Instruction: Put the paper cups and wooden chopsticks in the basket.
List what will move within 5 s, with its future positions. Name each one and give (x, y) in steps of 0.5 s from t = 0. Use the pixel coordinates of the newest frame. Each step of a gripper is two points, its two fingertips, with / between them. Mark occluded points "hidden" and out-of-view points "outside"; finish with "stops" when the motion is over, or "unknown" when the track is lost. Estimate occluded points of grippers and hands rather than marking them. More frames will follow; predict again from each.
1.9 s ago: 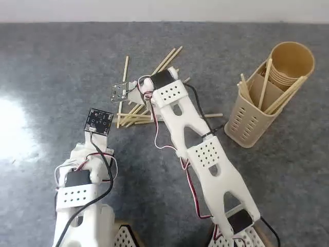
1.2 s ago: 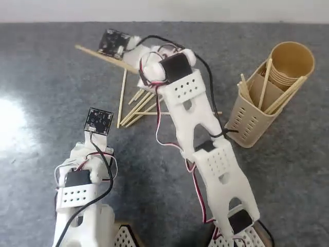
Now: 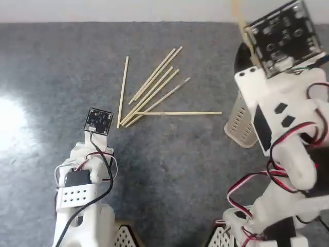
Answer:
wooden chopstick: (248, 40) (268, 43) (304, 66) (284, 82) (274, 58) (266, 47) (261, 59) (264, 77) (269, 97) stops
wooden chopstick: (254, 59) (268, 60) (299, 81) (281, 96) (272, 71) (265, 60) (261, 71) (255, 86) (249, 102) stops
left gripper: (102, 161)/(106, 162) (102, 161)/(106, 162) (102, 161)/(106, 162) (102, 161)/(106, 162) (102, 161)/(106, 162) (102, 161)/(106, 162) (102, 161)/(106, 162) (102, 161)/(106, 162) (102, 161)/(106, 162) (102, 160)/(107, 162) (101, 154)/(107, 157)
right gripper: (244, 43)/(251, 41) (261, 50)/(272, 50) (287, 86)/(300, 90) (269, 107)/(279, 109) (266, 71)/(276, 72) (260, 55)/(268, 56) (257, 69)/(265, 69) (259, 79)/(274, 79) (263, 87)/(287, 87) (261, 122)/(286, 122) (252, 141)/(271, 142)

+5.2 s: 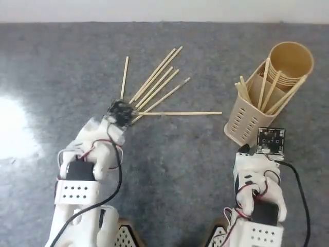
wooden chopstick: (268, 96) (268, 96) (268, 96) (268, 96) (268, 96) (268, 96) (271, 100) (274, 104) stops
wooden chopstick: (178, 113) (178, 113) (178, 113) (180, 113) (181, 113) (181, 113) (188, 102) (195, 92) (200, 78) (204, 48) (224, 27)
left gripper: (101, 149)/(107, 154) (132, 122)/(138, 130) (153, 106)/(160, 117) (161, 107)/(167, 120) (169, 108)/(173, 122) (175, 110)/(178, 123) (179, 101)/(182, 111) (184, 93)/(186, 98) (187, 82)/(189, 86) (195, 52)/(199, 55) (220, 28)/(227, 29)
right gripper: (247, 145)/(263, 147) (253, 145)/(264, 147) (257, 145)/(266, 147) stops

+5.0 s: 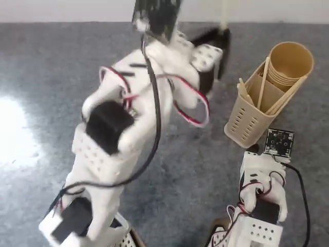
wooden chopstick: (224, 27) (261, 52) (280, 52) (287, 52) (291, 60) (287, 75) (280, 90) (274, 99) stops
left gripper: (220, 28)/(227, 29) (256, 59)/(262, 61) (274, 57)/(279, 60) (284, 51)/(290, 54) (288, 60)/(294, 63) (288, 64)/(299, 72) (288, 66)/(305, 81) (263, 52)/(287, 72) (119, 61)/(145, 71) (99, 109)/(114, 119) (107, 94)/(122, 102)
right gripper: (257, 144)/(265, 147) (257, 144)/(265, 147) (256, 144)/(264, 146) (252, 143)/(261, 145) (251, 143)/(260, 145) (252, 143)/(260, 144) (252, 143)/(261, 144) (252, 142)/(261, 144) (252, 142)/(261, 144) (242, 146)/(251, 145) (238, 147)/(248, 146)

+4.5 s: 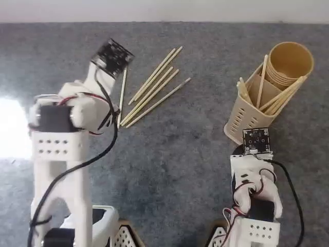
wooden chopstick: (123, 92) (123, 92) (123, 92) (123, 92) (123, 92) (123, 93) (124, 93) (143, 83) (159, 111) (162, 131) (159, 137)
left gripper: (99, 109)/(114, 119) (107, 94)/(122, 102) (115, 83)/(130, 89) (112, 85)/(127, 89) (116, 88)/(126, 91) (121, 90)/(126, 92) (124, 89)/(128, 91) (142, 80)/(147, 82) (159, 107)/(163, 110) (162, 123)/(171, 129) (137, 106)/(150, 113)

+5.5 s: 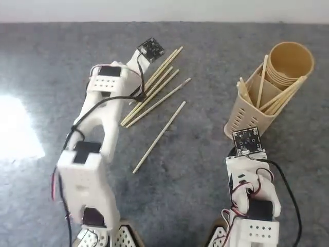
wooden chopstick: (159, 74) (159, 74) (161, 76) (163, 78) (164, 80) (161, 87) (159, 104) (157, 123) stops
left gripper: (130, 93)/(142, 101) (137, 85)/(147, 93) (139, 86)/(147, 92) (142, 87)/(147, 92) (143, 89)/(146, 92) (139, 95)/(141, 99) (137, 109)/(140, 115) (133, 129)/(141, 138) (127, 126)/(139, 134) (121, 124)/(138, 130) (105, 136)/(120, 140)
right gripper: (235, 148)/(245, 146) (235, 148)/(245, 146) (235, 148)/(245, 146) (235, 148)/(245, 146) (235, 148)/(245, 146) (235, 148)/(245, 146) (235, 148)/(245, 146) (234, 146)/(244, 145) (230, 140)/(240, 137) (225, 134)/(236, 130) (208, 132)/(215, 124)

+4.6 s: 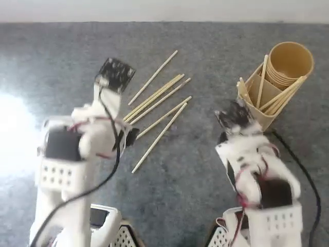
wooden chopstick: (159, 138) (159, 138) (159, 138) (159, 138) (160, 138) (161, 139) (164, 144) (172, 154) stops
wooden chopstick: (157, 123) (157, 123) (157, 123) (157, 123) (157, 124) (156, 125) (155, 107) (167, 60) (238, 35) (256, 56) (275, 77)
left gripper: (119, 123)/(138, 130) (101, 139)/(116, 142) (84, 154)/(94, 154) (66, 170)/(72, 167) stops
right gripper: (224, 133)/(235, 129) (204, 131)/(210, 123) (184, 130)/(184, 118) (163, 129)/(159, 113) (160, 130)/(156, 117) (161, 127)/(159, 122) (160, 109)/(160, 105) (167, 62)/(170, 58) (226, 31)/(234, 28) (245, 56)/(254, 55) (264, 81)/(274, 82)

